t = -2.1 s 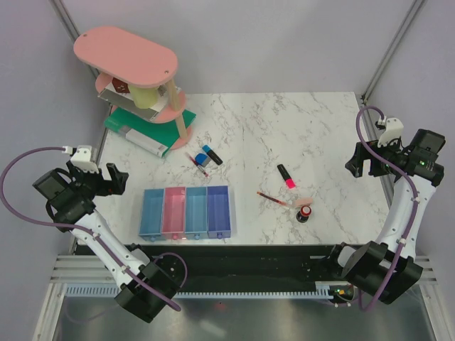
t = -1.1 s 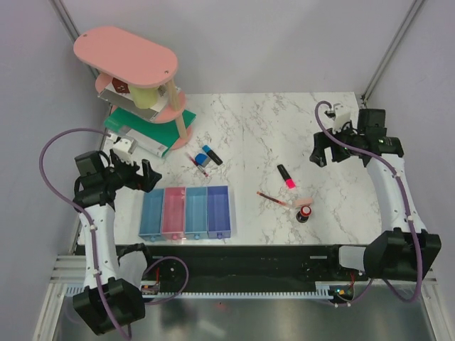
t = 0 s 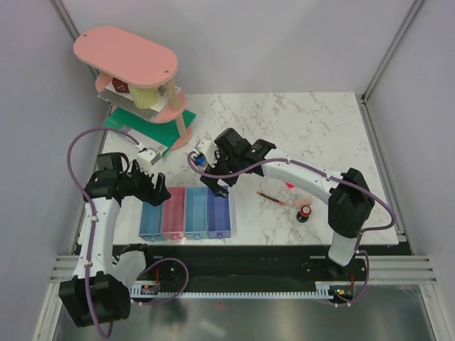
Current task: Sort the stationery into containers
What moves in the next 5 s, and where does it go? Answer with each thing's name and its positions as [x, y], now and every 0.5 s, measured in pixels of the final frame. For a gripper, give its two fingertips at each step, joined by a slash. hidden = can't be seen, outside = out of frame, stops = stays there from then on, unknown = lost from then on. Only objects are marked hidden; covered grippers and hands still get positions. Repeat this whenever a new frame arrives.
four-bin coloured organizer: [186, 212] [186, 212] [186, 212] [186, 212] [186, 212] [185, 211] [183, 210] [185, 208] [191, 204] [200, 193] [209, 183]
robot's left gripper: [154, 185]/[170, 195] [157, 192]/[169, 199] [161, 199]/[168, 203] [165, 201]/[167, 202] [165, 201]/[168, 202] [165, 201]/[168, 202] [163, 198]/[166, 199] [165, 195]/[168, 196] [170, 191]/[172, 192] [175, 184]/[178, 185] [186, 175]/[189, 176]
robot's right gripper: [214, 194]/[223, 174] [205, 207]/[213, 189] [203, 209]/[211, 193] [203, 207]/[209, 195] [203, 205]/[209, 196] [203, 205]/[209, 195] [200, 201]/[207, 194] [203, 197]/[209, 192] [208, 193]/[214, 188] [214, 180]/[219, 176] [225, 167]/[229, 163]

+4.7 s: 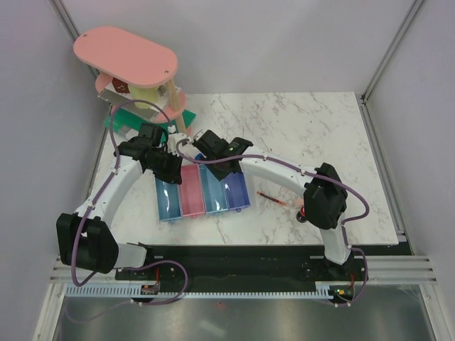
four-bin coloured organizer: [203, 190] [212, 180] [225, 169] [226, 155] [227, 148] [226, 152] [226, 156] [226, 156] [226, 156] [226, 154] [231, 149]
robot's left gripper: [179, 181]/[182, 182] [190, 171]/[192, 173] [203, 164]/[205, 165] [225, 155]/[225, 155] [227, 155]/[227, 155] [223, 156]/[223, 156] [211, 159]/[216, 162] [205, 160]/[212, 164] [198, 167]/[204, 169] [198, 166]/[204, 168] [202, 164]/[206, 167]
robot's right gripper: [218, 175]/[223, 170] [228, 163]/[232, 160] [241, 150]/[244, 148] [244, 130]/[244, 130] [246, 129]/[246, 129] [248, 135]/[248, 135] [245, 136]/[245, 136] [245, 136]/[245, 136] [244, 136]/[244, 136] [243, 133]/[243, 133] [243, 128]/[243, 128]

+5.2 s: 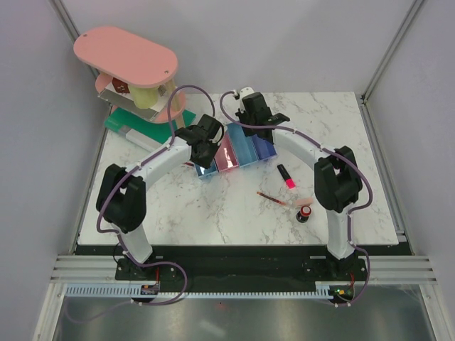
four-bin coloured organizer: [233, 148] [245, 150] [252, 146] [257, 143] [258, 141] [262, 139] [267, 136] [270, 132] [269, 131] [265, 131] [262, 131]
robot's left gripper: [202, 164]/[207, 166] [205, 160]/[209, 163] [213, 149]/[217, 152] [217, 144]/[221, 146] [223, 136]/[228, 139] [235, 129]/[240, 132] [236, 133]/[242, 136] [237, 132]/[242, 135] [234, 132]/[238, 135] [231, 133]/[236, 136] [230, 135]/[234, 138]
robot's right gripper: [248, 127]/[248, 127] [258, 130]/[258, 130] [267, 128]/[267, 128] [272, 124]/[272, 124] [273, 127]/[276, 125] [276, 125]/[277, 125] [283, 123]/[284, 122] [287, 119]/[288, 118] [286, 117]/[287, 117] [281, 117]/[282, 117] [276, 118]/[277, 117]

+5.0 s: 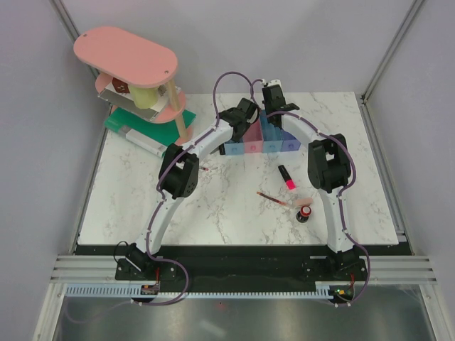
four-bin coloured organizer: [262, 131] [257, 134] [254, 136] [254, 136] [254, 136] [254, 136] [254, 136] [254, 136] [257, 136] [268, 133] [270, 133]
robot's left gripper: [230, 135]/[234, 138] [225, 136]/[228, 139] [221, 139]/[225, 143] [222, 134]/[228, 140] [222, 116]/[236, 127] [214, 126]/[228, 137] [186, 120]/[201, 128] [188, 135]/[202, 142] [196, 135]/[209, 141] [202, 132]/[215, 138] [209, 137]/[220, 142]
robot's right gripper: [276, 118]/[277, 117] [271, 119]/[273, 119] [264, 123]/[270, 121] [262, 117]/[278, 113] [269, 112]/[289, 107] [282, 107]/[303, 104] [285, 117]/[303, 115] [281, 127]/[296, 124] [290, 126]/[305, 124] [303, 124]/[318, 124] [302, 126]/[318, 126]

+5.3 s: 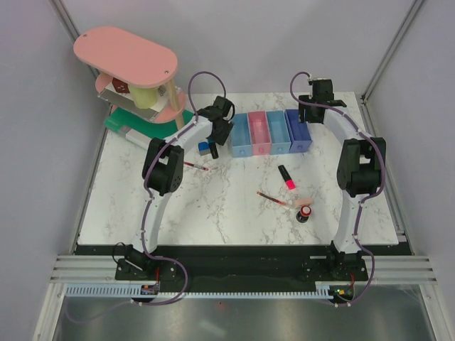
black highlighter with blue cap: [213, 147] [214, 147] [218, 147] [220, 147] [220, 147] [221, 147] [219, 149] [225, 140] [237, 126] [242, 129] [240, 135]
robot's left gripper: [208, 138]/[220, 143] [209, 143]/[219, 148] [218, 141]/[218, 141] [217, 142]/[218, 142] [214, 143]/[225, 147] [220, 149]/[222, 150] [220, 149]/[221, 150] [218, 138]/[220, 139] [239, 127]/[241, 127] [242, 129]/[244, 129] [239, 129]/[247, 129]
robot's right gripper: [303, 120]/[320, 119] [303, 119]/[321, 118] [303, 115]/[326, 112] [304, 116]/[327, 113] [304, 116]/[327, 113] [304, 116]/[327, 114] [304, 115]/[327, 113] [305, 115]/[328, 112] [305, 117]/[328, 114] stops

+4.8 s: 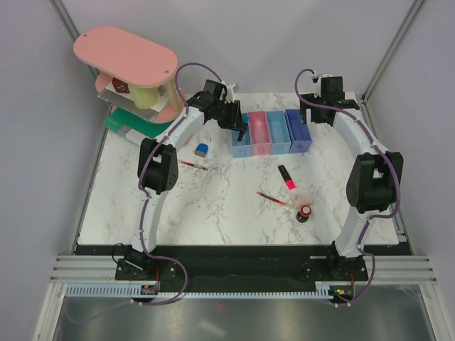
four-bin coloured organizer: [270, 133] [270, 133] [268, 133] [259, 134] [255, 133] [252, 133] [250, 134] [254, 136] [259, 139] stops
black highlighter with blue cap: [242, 130] [238, 138] [237, 138] [228, 138] [224, 138] [221, 138] [219, 138] [222, 140] [227, 143] stops
robot's left gripper: [240, 129]/[246, 129] [238, 128]/[246, 128] [223, 134]/[231, 136] [215, 138]/[224, 140] [214, 135]/[222, 137] [216, 134]/[224, 136] [213, 136]/[221, 139] [213, 137]/[222, 140] [224, 133]/[233, 137] [218, 132]/[227, 136] [210, 123]/[220, 128]
robot's right gripper: [305, 120]/[328, 117] [308, 120]/[331, 117] [312, 128]/[334, 126] [300, 128]/[321, 124] [297, 128]/[319, 125] [293, 128]/[314, 123] [288, 127]/[309, 121] [288, 133]/[309, 126] [285, 151]/[306, 141] [288, 177]/[307, 166] [286, 180]/[294, 174]

